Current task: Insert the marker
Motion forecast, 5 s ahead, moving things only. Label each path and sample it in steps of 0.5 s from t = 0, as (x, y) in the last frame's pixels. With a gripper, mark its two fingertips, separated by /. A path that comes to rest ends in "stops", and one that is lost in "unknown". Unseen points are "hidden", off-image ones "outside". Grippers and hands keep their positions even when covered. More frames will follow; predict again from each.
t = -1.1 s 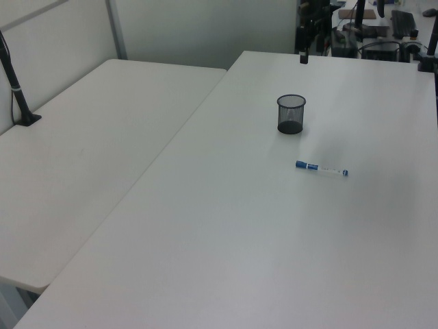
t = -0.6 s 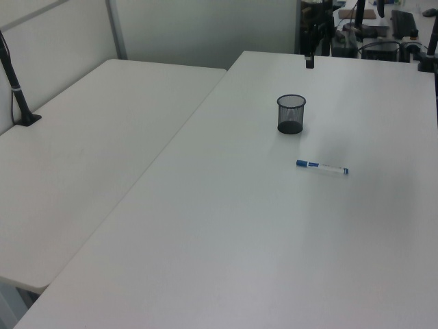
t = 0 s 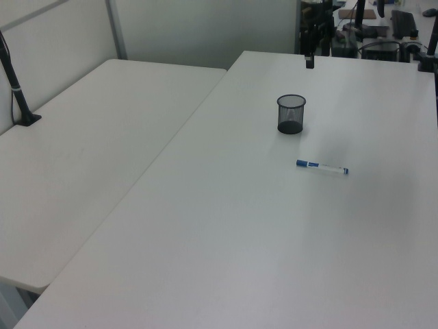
blue and white marker: (322, 167) (322, 167) (322, 167) (322, 167) (322, 167) (322, 168) (318, 144) (313, 101) (302, 82) (288, 70) (287, 84)
gripper: (325, 57)/(311, 69) (325, 65)/(313, 76) (318, 101)/(308, 113) (306, 138)/(298, 152) (302, 157)/(296, 169) (301, 164)/(299, 167) (298, 150)/(296, 154) (294, 88)/(292, 91) (285, 64)/(282, 66) (274, 53)/(271, 55) (273, 70)/(270, 72)

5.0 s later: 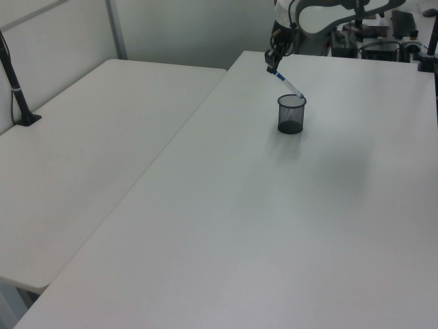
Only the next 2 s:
blue and white marker: (287, 84) (287, 98) (291, 107) stops
gripper: (273, 70)/(270, 72) (273, 86)/(269, 90) (285, 79)/(271, 93) (302, 80)/(289, 94) (316, 69)/(303, 82)

